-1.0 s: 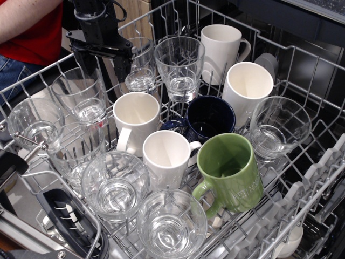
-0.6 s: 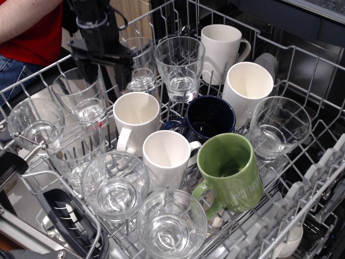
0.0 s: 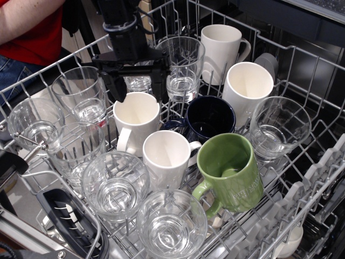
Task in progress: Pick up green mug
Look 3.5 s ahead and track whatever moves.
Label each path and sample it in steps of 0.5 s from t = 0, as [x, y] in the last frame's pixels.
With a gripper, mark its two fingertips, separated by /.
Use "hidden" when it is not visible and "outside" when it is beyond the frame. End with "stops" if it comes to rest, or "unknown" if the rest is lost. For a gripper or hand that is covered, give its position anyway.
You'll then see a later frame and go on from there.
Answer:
green mug: [229, 174] [229, 174] [229, 174] [229, 174] [229, 174] [229, 173] [226, 170] [233, 147]
black robot gripper: [121, 102]/[160, 102] [159, 121]/[202, 117] [205, 138]/[251, 135] [226, 155]/[269, 154] [237, 173]/[277, 174] [246, 169]/[263, 170] [249, 169]/[261, 170] [258, 139]/[273, 142]

